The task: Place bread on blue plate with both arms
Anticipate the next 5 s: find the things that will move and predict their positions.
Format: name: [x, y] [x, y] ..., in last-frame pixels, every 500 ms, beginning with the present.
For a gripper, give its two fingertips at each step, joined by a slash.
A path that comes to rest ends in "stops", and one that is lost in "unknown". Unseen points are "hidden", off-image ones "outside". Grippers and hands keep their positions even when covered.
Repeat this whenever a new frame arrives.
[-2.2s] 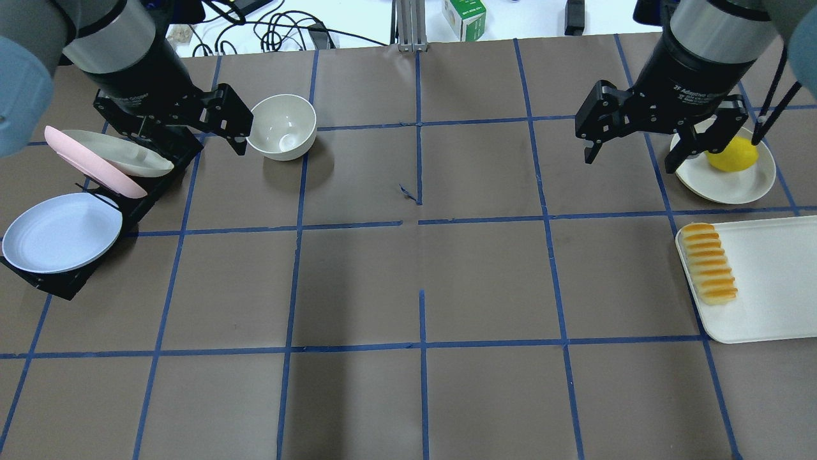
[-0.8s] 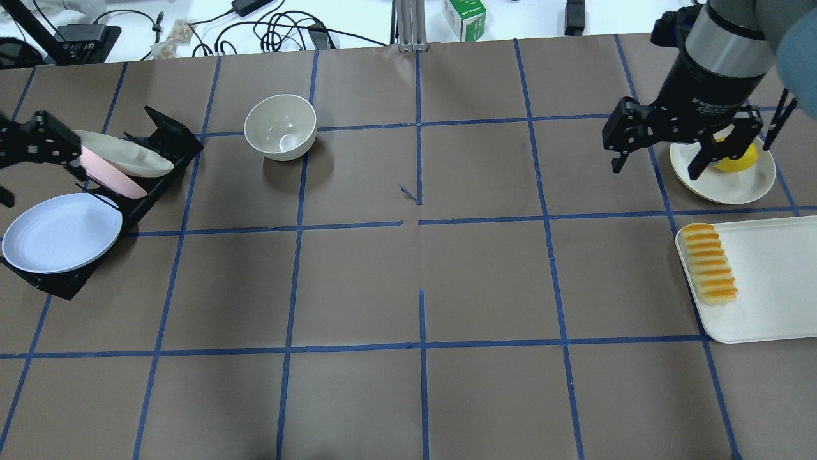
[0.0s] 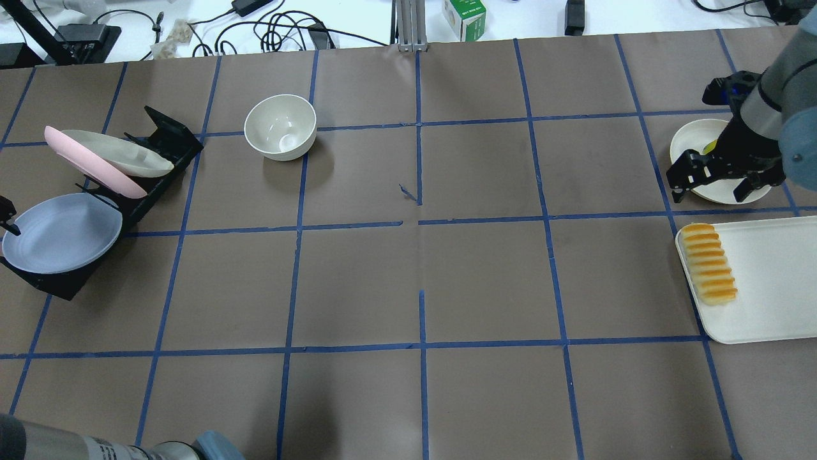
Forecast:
striped bread loaf: [710, 263] [710, 263] [710, 263] [710, 263] [710, 263] [711, 266] [710, 266] [715, 245] [720, 223] [690, 202] [646, 202]
robot's left gripper: outside/[20, 235] outside/[26, 246] [4, 270]/[27, 257] [16, 264]/[21, 262] [13, 258]/[13, 258] outside [4, 254]/[4, 254] [14, 255]/[29, 247] [26, 255]/[26, 255] [14, 257]/[16, 256] [1, 267]/[13, 261]
robot's right gripper: [676, 197]/[733, 197] [685, 228]/[737, 226] [686, 239]/[735, 237] [684, 243]/[732, 241] [684, 248]/[727, 246] [692, 255]/[715, 254] [704, 252]/[711, 252] [722, 233]/[729, 233] [720, 206]/[726, 206] [685, 185]/[691, 186] [638, 183]/[645, 183]

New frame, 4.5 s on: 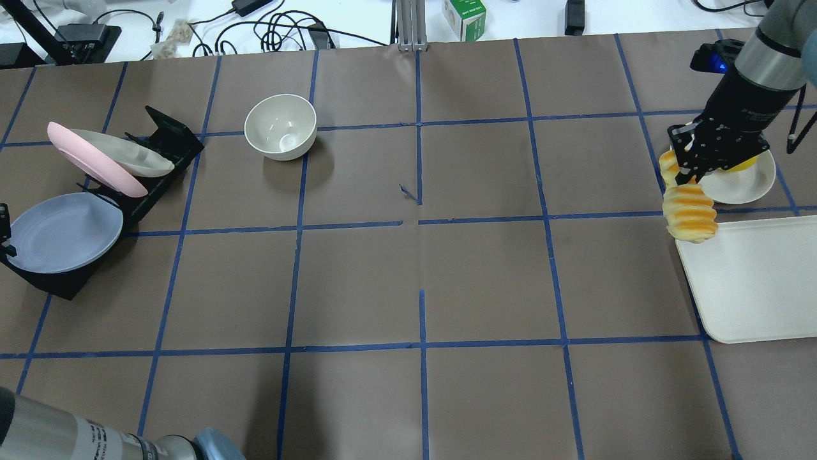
striped bread loaf: [687, 201] [643, 202] [628, 203] [620, 205] [621, 207] [620, 207] [619, 207] [619, 207] [619, 206] [608, 203] [588, 201]
blue plate: [64, 233] [64, 233] [65, 233] [65, 233] [64, 233] [59, 234] [53, 236] [70, 248] [143, 242] [287, 222] [408, 215]
robot's left gripper: [13, 258]/[16, 257] [0, 268]/[13, 262] [10, 270]/[22, 264] [11, 266]/[22, 260] [18, 266]/[27, 262] [17, 262]/[17, 262] outside outside [126, 250]/[126, 250] [282, 228]/[282, 228] [366, 238]/[366, 238]
robot's right gripper: [681, 185]/[687, 185] [636, 183]/[642, 183] [618, 183]/[624, 184] [614, 185]/[621, 186] [615, 186]/[622, 187] [613, 187]/[619, 188] [613, 186]/[619, 187] [613, 186]/[619, 187] [613, 185]/[620, 185] [612, 184]/[619, 185] [584, 178]/[590, 178]

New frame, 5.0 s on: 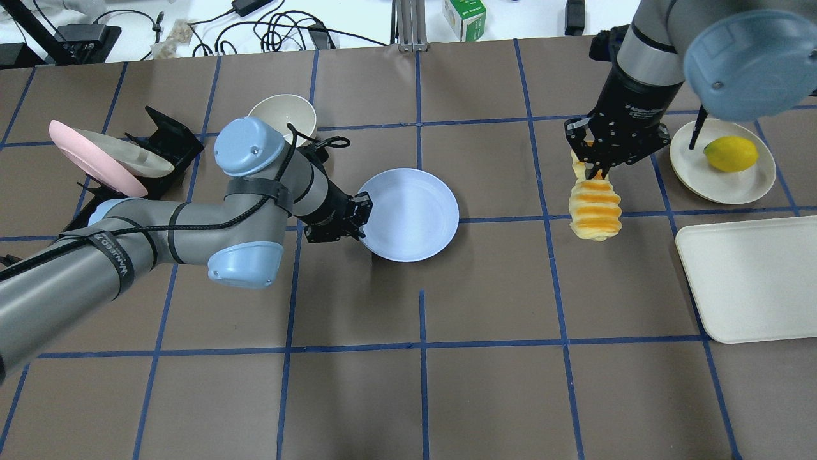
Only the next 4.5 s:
striped bread loaf: [594, 201] [532, 200] [475, 205] [428, 221] [413, 230] stops
robot's left gripper: [362, 236]/[362, 236] [360, 221]/[369, 216] [280, 171]/[329, 160] [184, 140]/[244, 139] [170, 142]/[235, 147] stops
robot's right gripper: [589, 178]/[596, 179] [528, 172]/[534, 172] [468, 181]/[474, 181] [421, 200]/[426, 200] [411, 217]/[416, 217] [403, 218]/[425, 218] [394, 209]/[441, 206] [463, 166]/[515, 165] [541, 157]/[605, 161] [575, 167]/[647, 171]

